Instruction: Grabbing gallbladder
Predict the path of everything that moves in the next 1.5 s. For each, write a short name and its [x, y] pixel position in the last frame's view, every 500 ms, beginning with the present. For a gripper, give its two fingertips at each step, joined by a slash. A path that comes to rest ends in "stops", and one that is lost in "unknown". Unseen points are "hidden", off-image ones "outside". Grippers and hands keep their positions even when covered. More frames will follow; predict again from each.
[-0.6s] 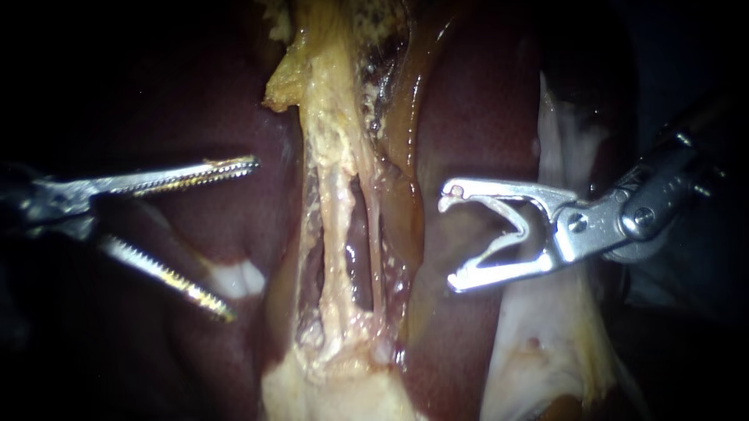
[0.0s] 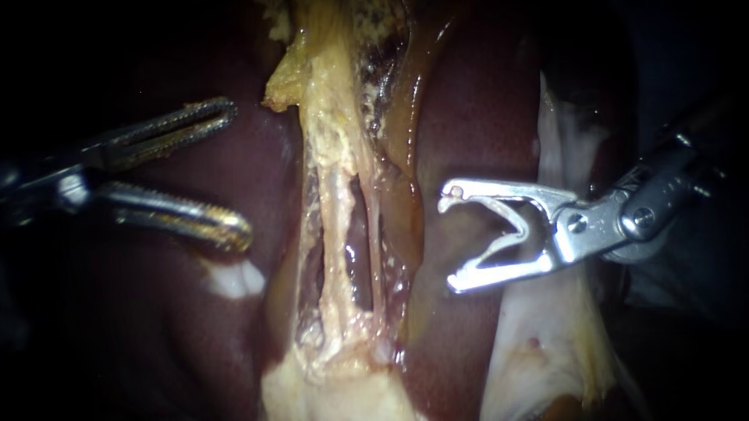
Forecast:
left gripper: [233, 109]/[248, 236] [269, 61]/[301, 144] [304, 54]/[333, 114] [311, 56]/[338, 95]

